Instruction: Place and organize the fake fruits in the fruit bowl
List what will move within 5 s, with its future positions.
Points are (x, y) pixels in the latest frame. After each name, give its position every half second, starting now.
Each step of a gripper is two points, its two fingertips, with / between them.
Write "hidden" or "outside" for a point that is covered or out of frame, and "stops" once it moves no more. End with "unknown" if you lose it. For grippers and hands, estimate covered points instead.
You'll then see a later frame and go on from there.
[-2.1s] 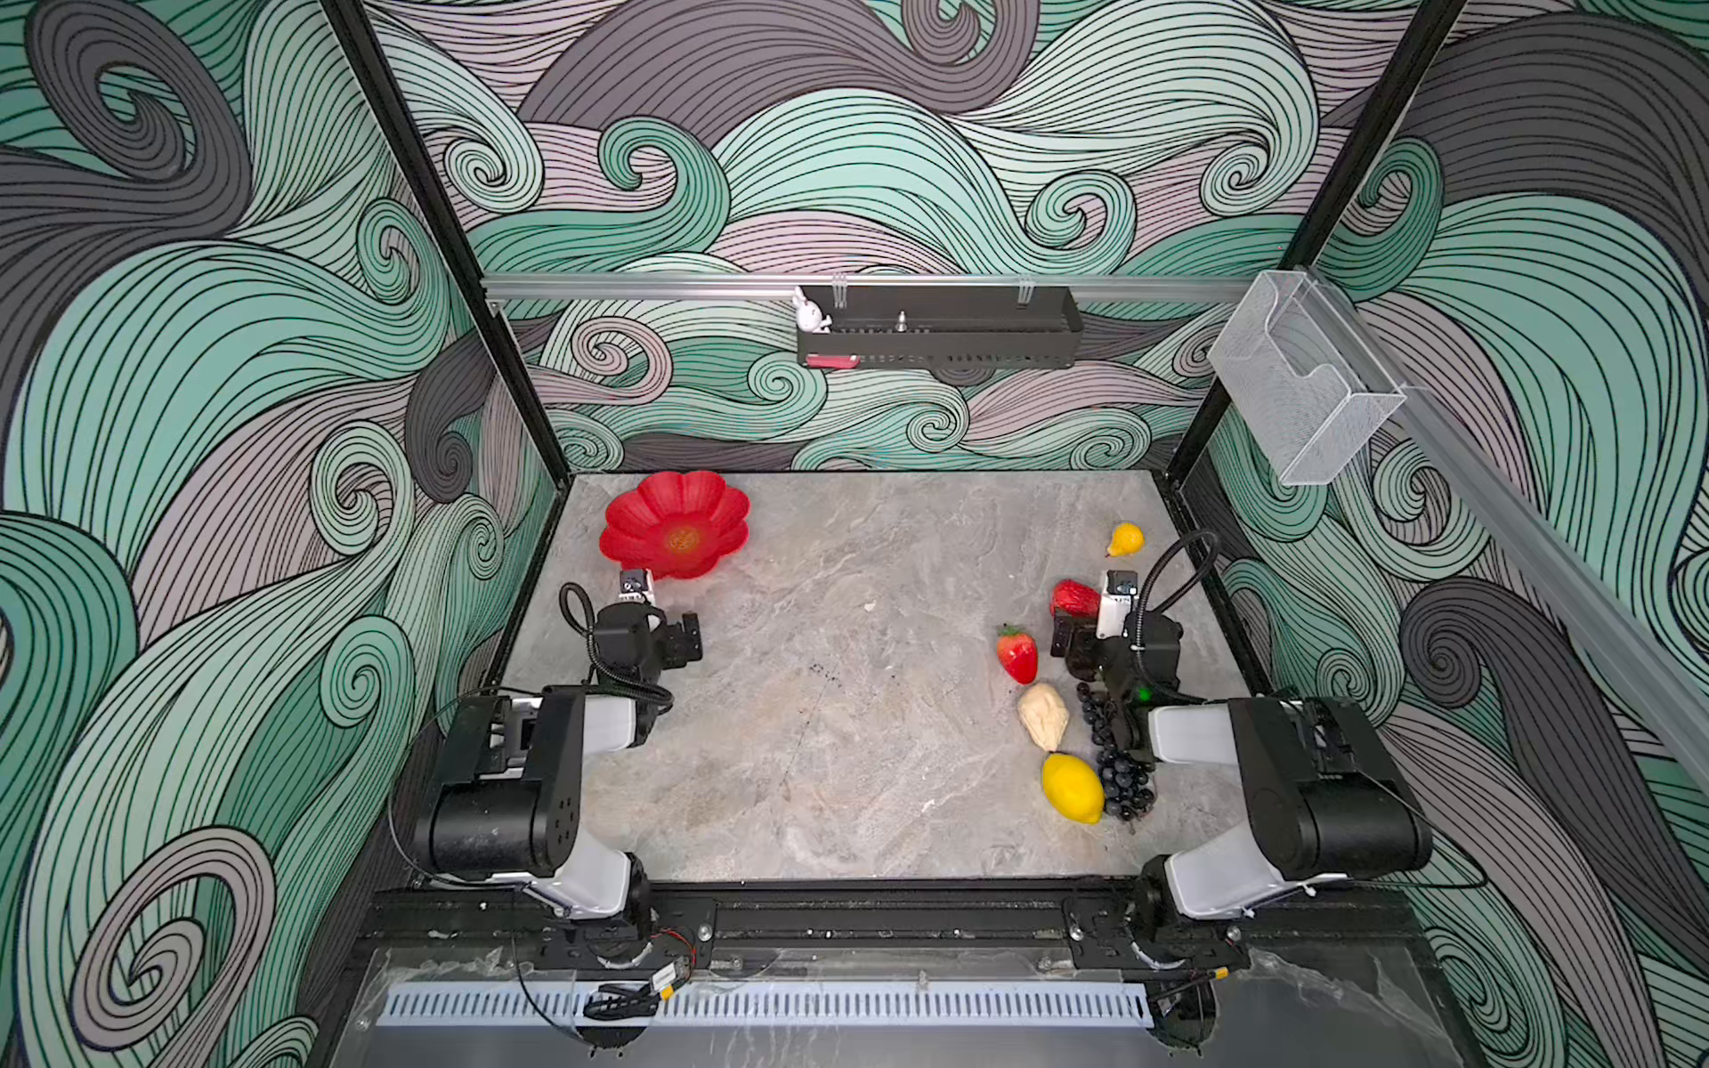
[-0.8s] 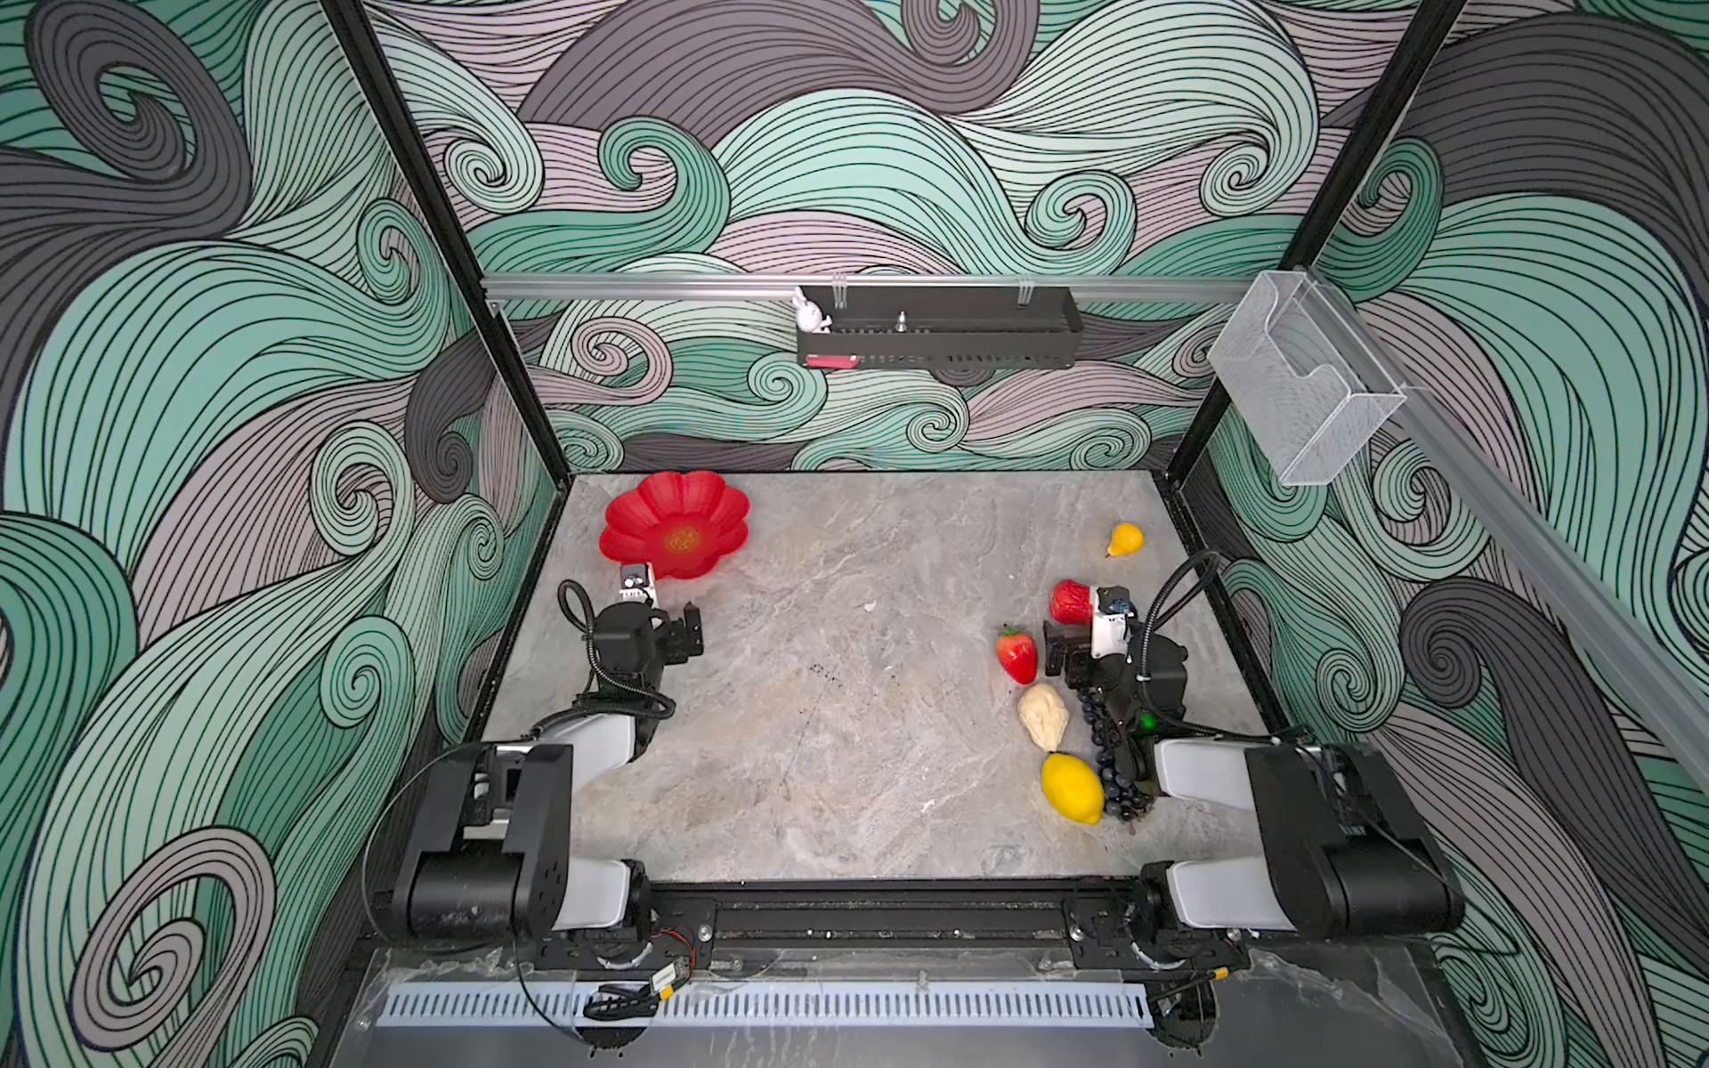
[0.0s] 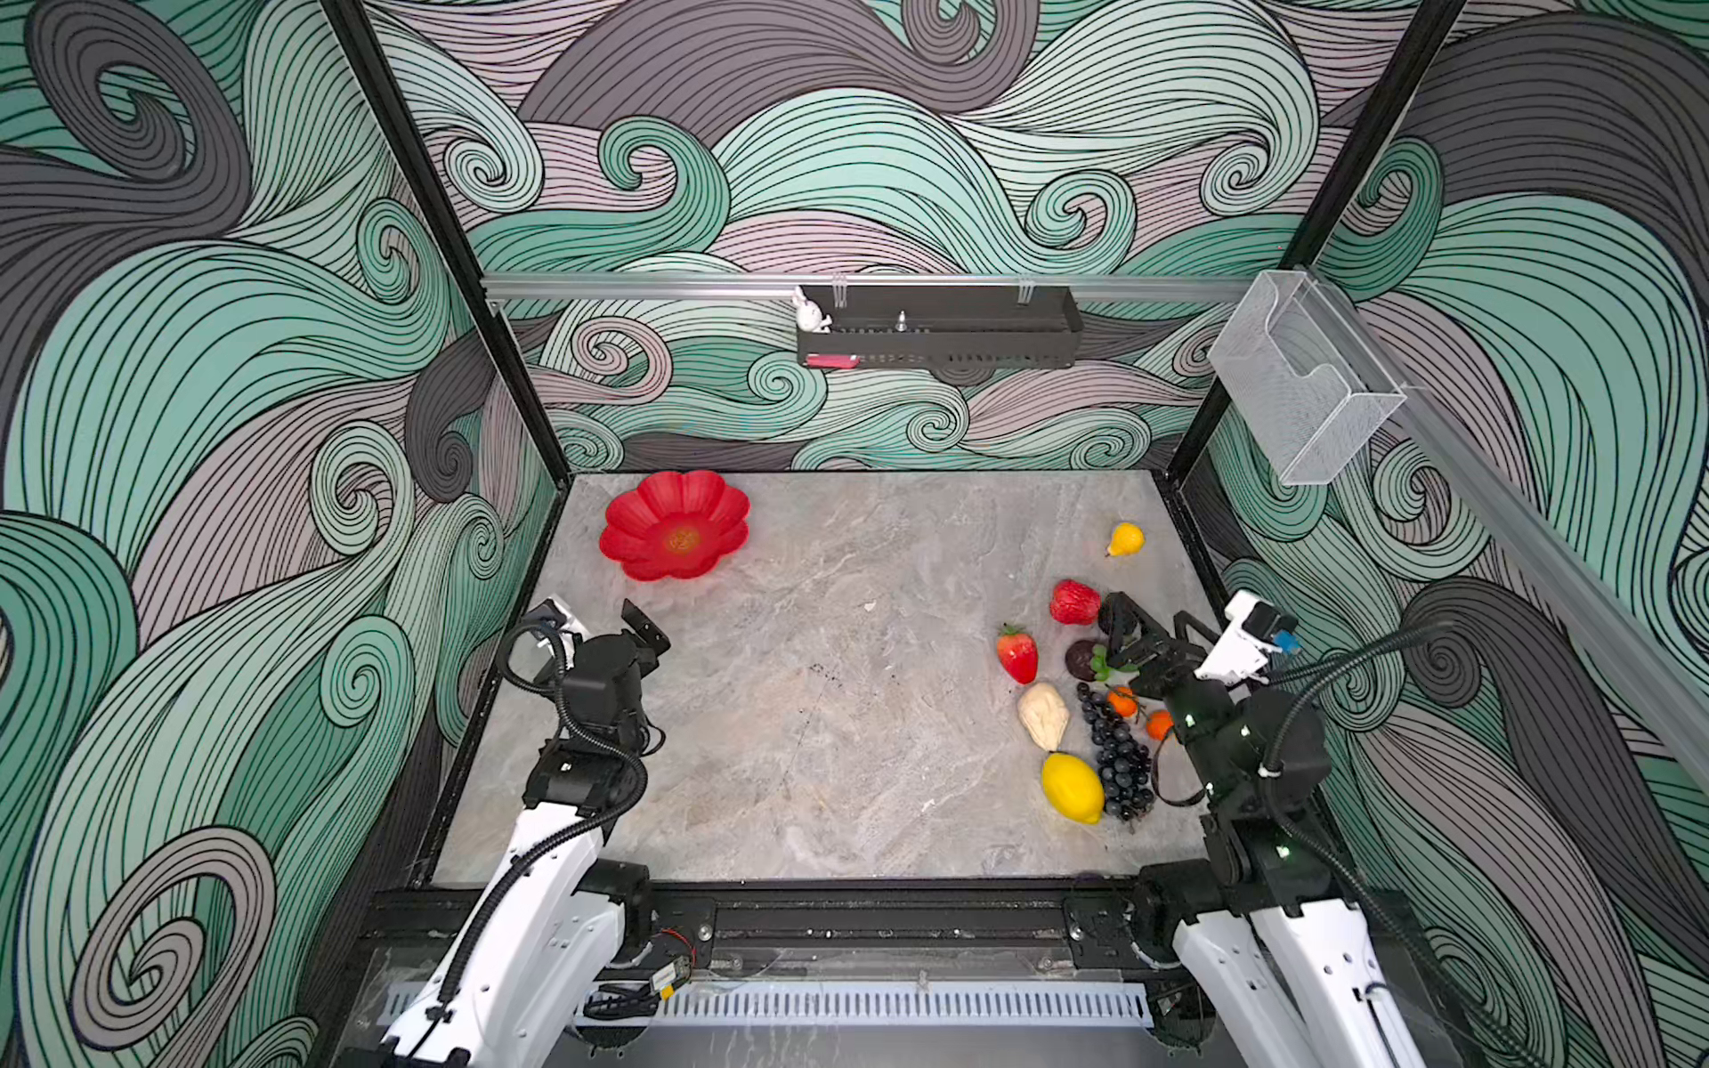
red flower-shaped bowl: (676, 523) (676, 523) (676, 523) (674, 525) (684, 530) (728, 551) (794, 602) (856, 666) (871, 681) stops
robot's left gripper: (564, 649)/(626, 604) (596, 600)/(645, 554) (629, 618)/(656, 581) (646, 601)/(662, 578) (659, 591)/(665, 581) (693, 611)/(698, 604) (764, 651)/(769, 646) (795, 712)/(800, 707) (789, 721)/(807, 708) (728, 700)/(770, 687) (705, 708)/(756, 700)
robot's right gripper: (1116, 596)/(1173, 614) (1071, 639)/(1124, 658) (1063, 635)/(1116, 652) (1060, 634)/(1113, 651) (1058, 635)/(1111, 652) (1056, 637)/(1110, 654) (1058, 638)/(1112, 657) (1065, 639)/(1123, 662) (1070, 660)/(1134, 687) (1097, 645)/(1160, 680) (1073, 598)/(1129, 625)

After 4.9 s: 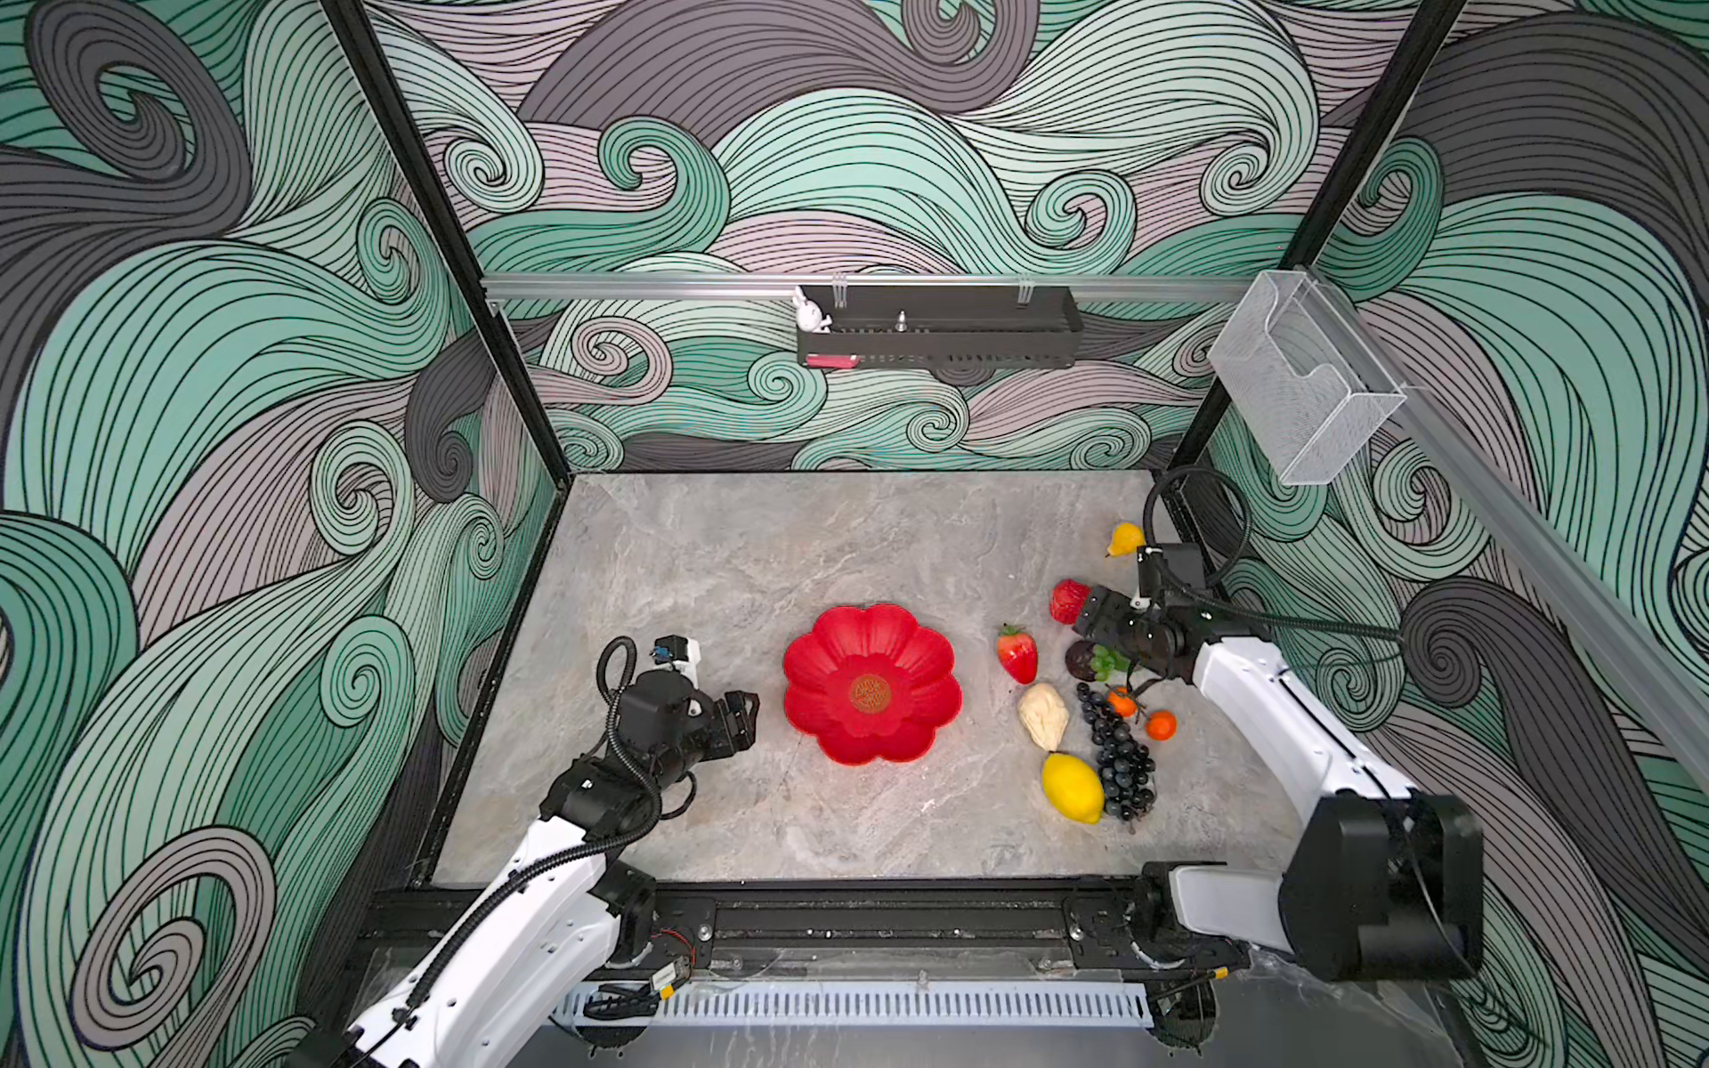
red apple: (1073, 601) (1073, 601) (1073, 601) (1069, 601) (1060, 595) (968, 590) (890, 646) (850, 655) (842, 654) (846, 649) (890, 676)
robot's left gripper: (708, 710)/(757, 700) (699, 706)/(752, 698) (699, 707)/(752, 699) (698, 706)/(752, 698) (701, 704)/(754, 697) (762, 674)/(807, 661) (820, 664)/(856, 655) (832, 676)/(866, 666) (840, 673)/(864, 665) (827, 659)/(856, 660) (882, 673)/(910, 705)
robot's right gripper: (1083, 614)/(1140, 644) (1055, 583)/(1109, 602) (1053, 593)/(1100, 606) (1050, 594)/(1095, 606) (1040, 591)/(1080, 599) (954, 596)/(993, 584) (876, 668)/(906, 637) (844, 685)/(872, 649) (841, 686)/(878, 642) (891, 655)/(950, 628) (907, 665)/(965, 662)

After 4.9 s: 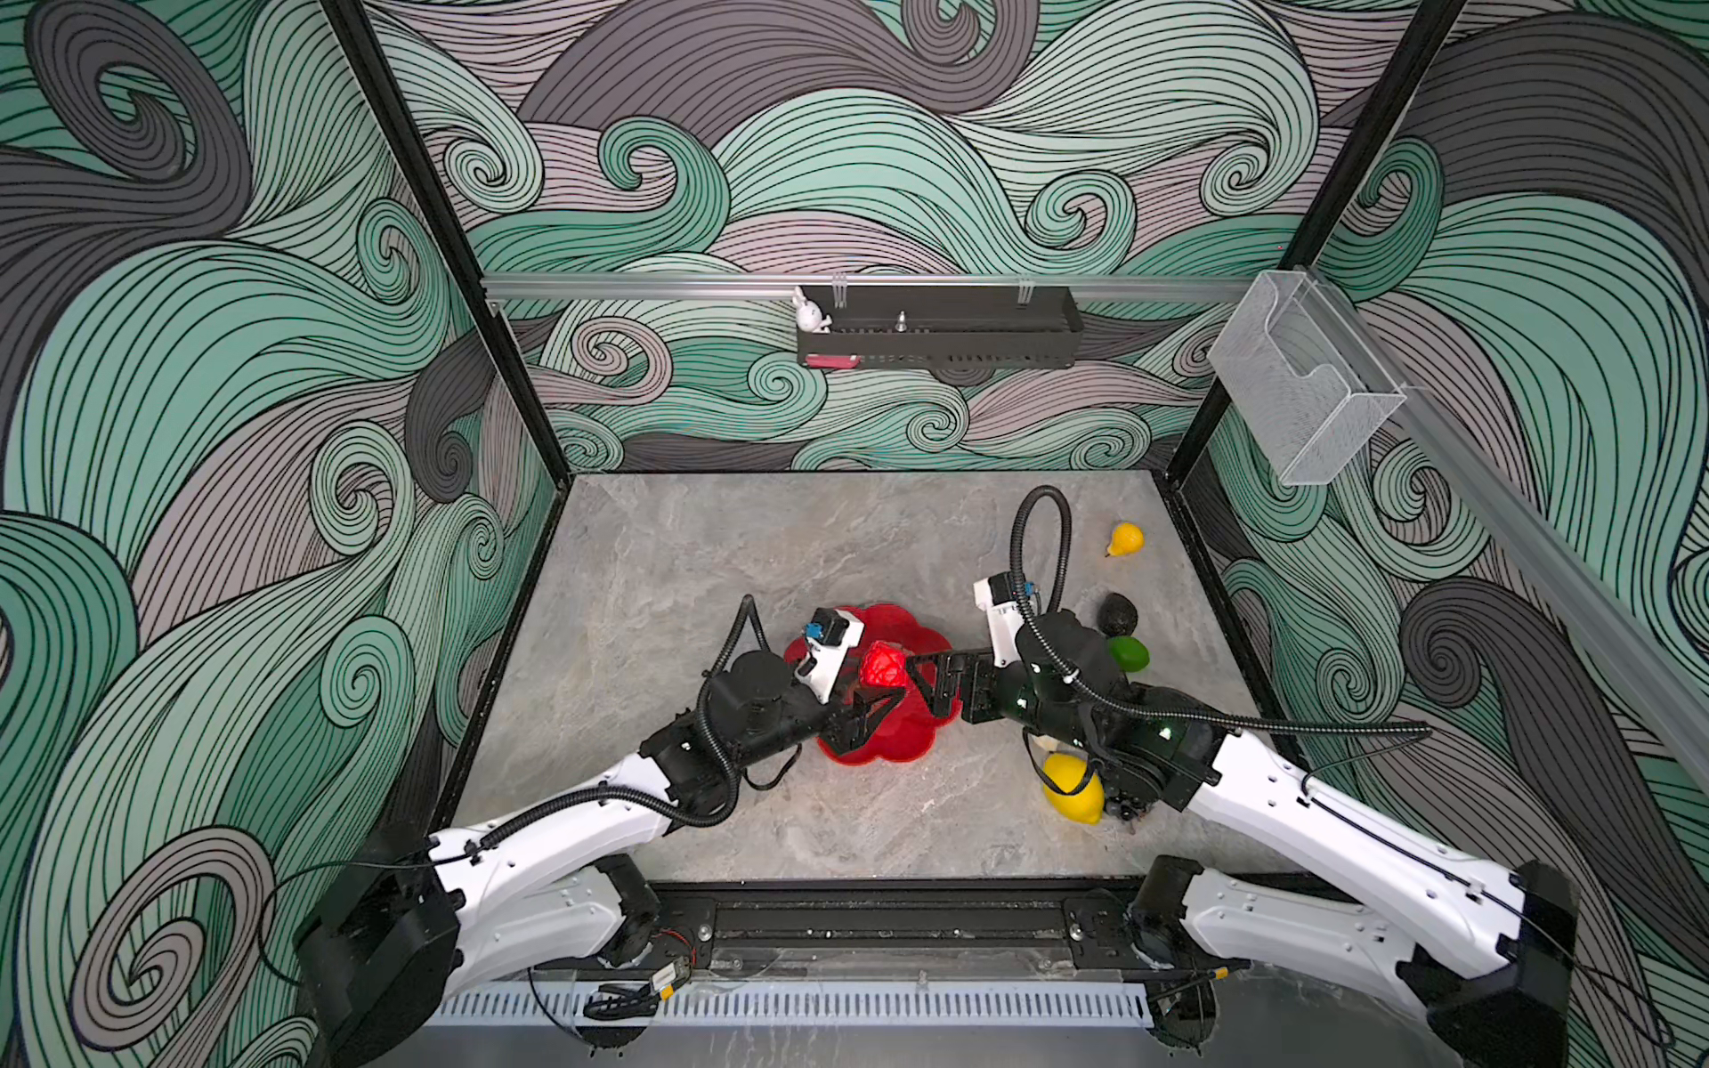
red apple: (884, 667) (905, 695) (903, 697) hidden hidden hidden hidden hidden hidden (857, 654) (857, 654)
robot's left gripper: (871, 665)/(900, 691) (896, 677)/(921, 718) (895, 675)/(921, 715) (809, 635)/(868, 678) (693, 635)/(764, 636) (678, 641)/(749, 636) (678, 643)/(749, 638) (677, 643)/(748, 638) (678, 642)/(749, 637) stops
robot's right gripper: (908, 663)/(967, 657) (897, 676)/(950, 676) (891, 687)/(927, 685) (897, 643)/(938, 634) (867, 655)/(905, 641) (841, 655)/(877, 639) (834, 664)/(878, 644) (830, 667)/(887, 641) (847, 621)/(909, 599) (971, 609)/(1038, 608) (1012, 683)/(1074, 691)

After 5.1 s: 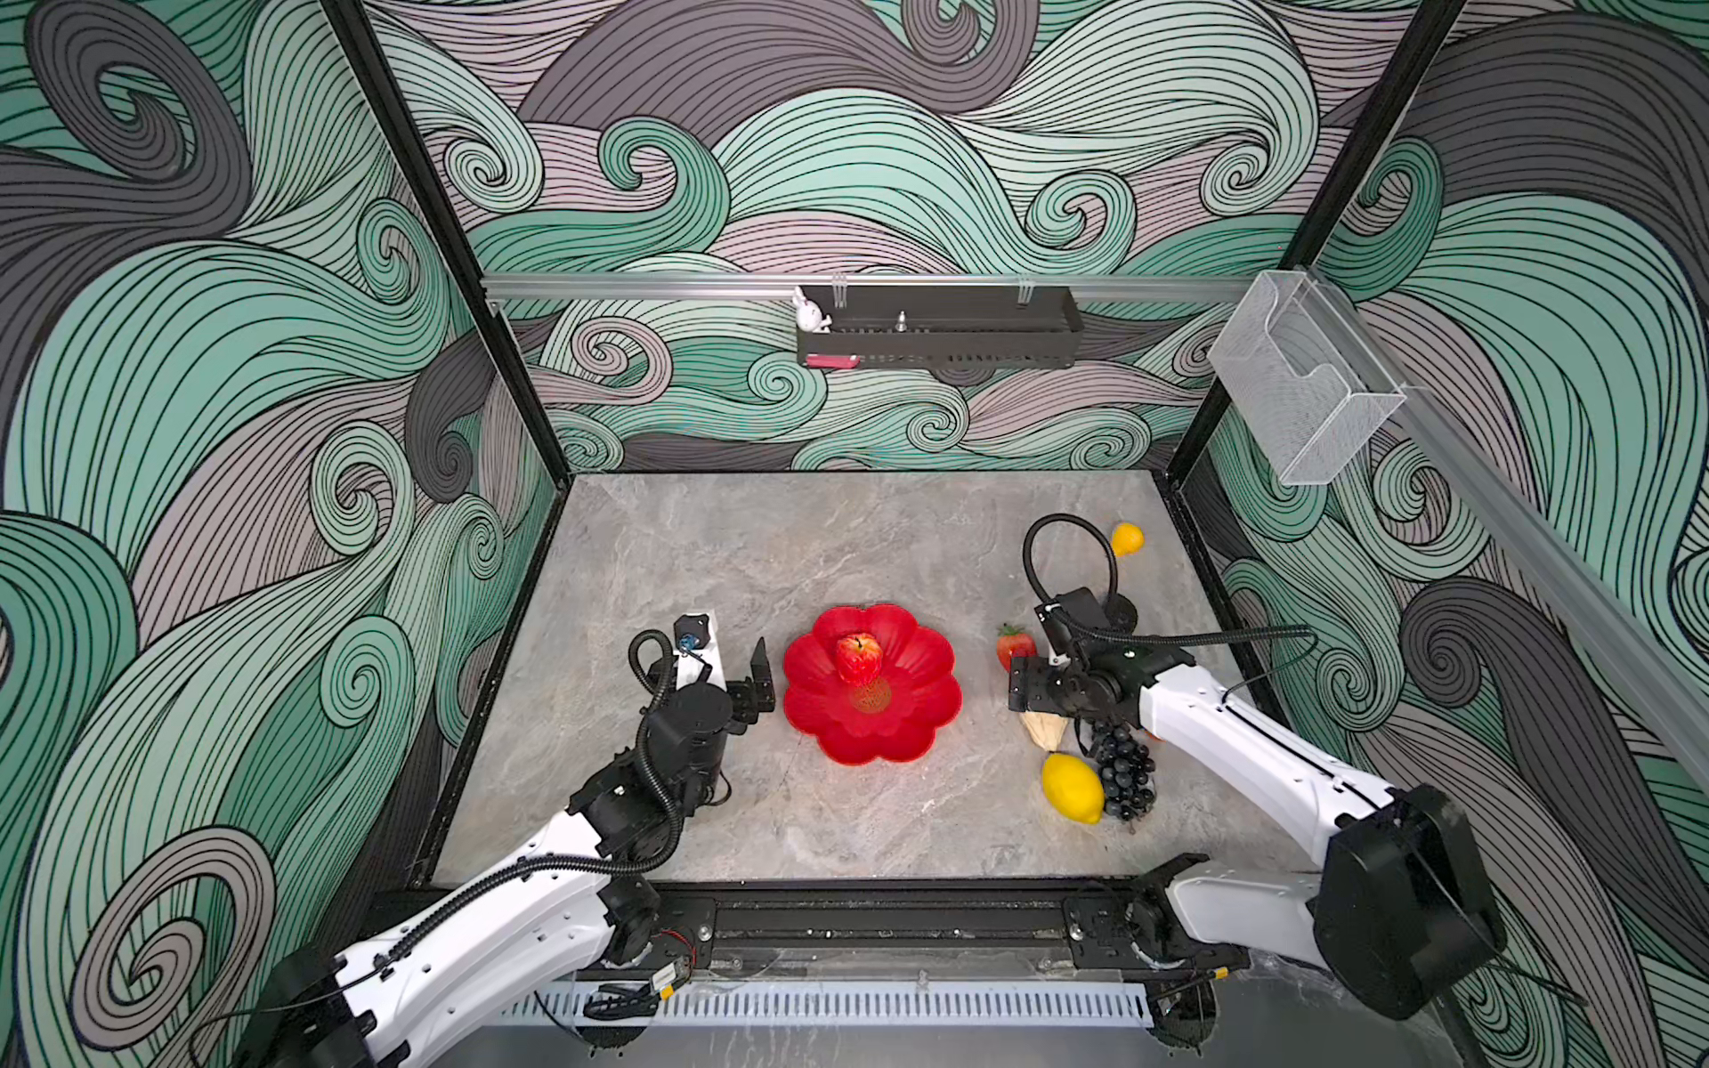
cream pear: (1044, 716) (1044, 716) (1044, 716) (1024, 688) (1000, 665) (942, 673) (909, 677) (902, 673) (898, 671) (887, 662) hidden
robot's left gripper: (690, 643)/(760, 641) (691, 643)/(761, 641) (690, 643)/(760, 640) (744, 638)/(808, 652) (875, 666)/(920, 712) (904, 664)/(946, 715) (891, 656)/(936, 693) (896, 657)/(930, 683) (882, 665)/(914, 689) (856, 663)/(890, 685) (838, 682)/(869, 703)
robot's right gripper: (1012, 689)/(1072, 697) (1014, 707)/(1068, 712) (1014, 707)/(1059, 711) (1010, 681)/(1052, 689) (989, 635)/(1015, 657) (931, 646)/(947, 672) (903, 651)/(916, 678) (904, 647)/(914, 675) (918, 646)/(941, 688) (1022, 677)/(1069, 703) (1034, 721)/(1092, 731)

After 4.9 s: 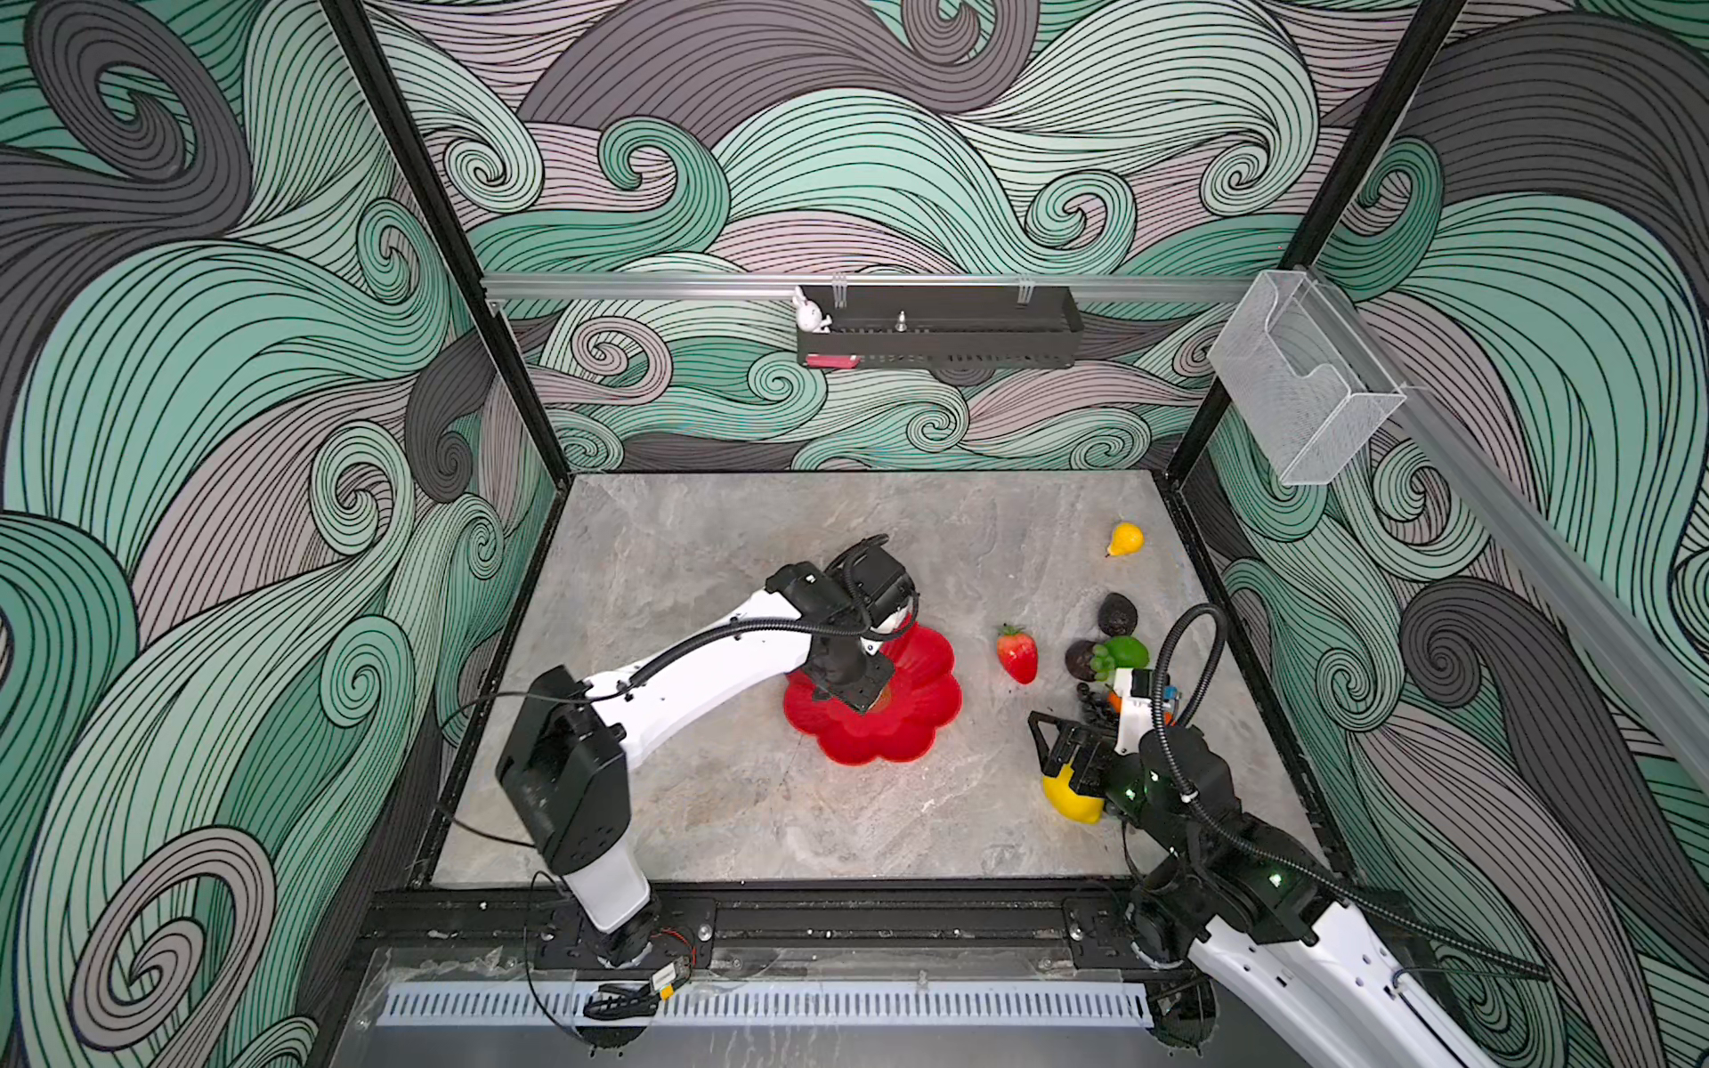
robot's left gripper: (839, 676)/(871, 698) (825, 700)/(856, 719) (823, 697)/(857, 716) (820, 698)/(856, 720) (814, 691)/(854, 718) (811, 686)/(862, 719) (799, 673)/(859, 707) (721, 662)/(790, 698) (686, 660)/(761, 687) stops
robot's right gripper: (1032, 717)/(1089, 728) (1040, 727)/(1099, 733) (1040, 728)/(1100, 735) (1041, 727)/(1101, 735) (1040, 725)/(1100, 732) (1040, 724)/(1100, 732) (1044, 720)/(1109, 730) (1034, 702)/(1106, 710) (1043, 735)/(1115, 747) (1032, 767)/(1098, 775) (1022, 781)/(1080, 786)

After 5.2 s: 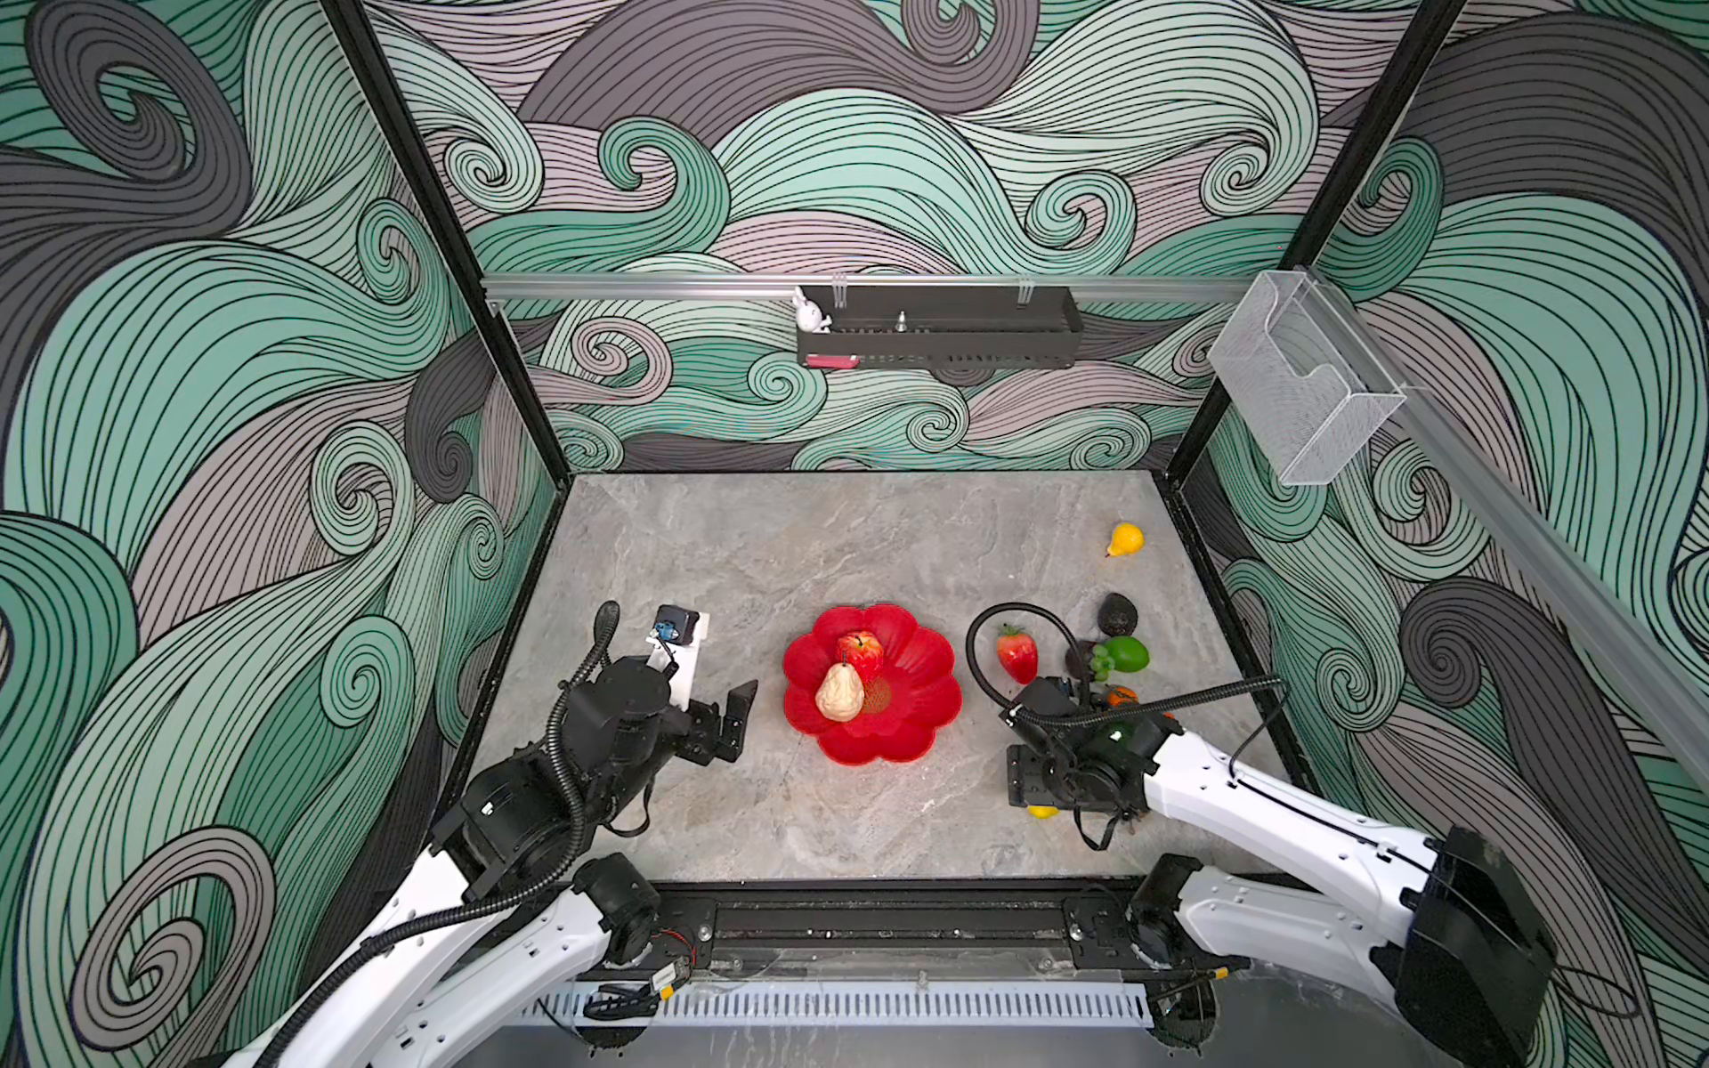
large yellow lemon: (1047, 785) (1039, 780) (1023, 755) (972, 713) (904, 694) (886, 694) (880, 693) (877, 694) (888, 699) stops
robot's left gripper: (681, 660)/(757, 685) (679, 661)/(755, 685) (682, 661)/(758, 685) (805, 683)/(864, 696) (857, 690)/(906, 692) (864, 696)/(903, 696) (868, 698)/(898, 699) (847, 675)/(883, 682) (877, 682)/(914, 702) (883, 688)/(914, 715) (879, 688)/(907, 717)
robot's right gripper: (1016, 783)/(1075, 788) (1013, 785)/(1064, 789) (1013, 770)/(1058, 772) (948, 726)/(985, 714) (884, 723)/(914, 698) (865, 726)/(896, 698) (863, 725)/(902, 692) (937, 716)/(999, 681) (1007, 741)/(1071, 719) stops

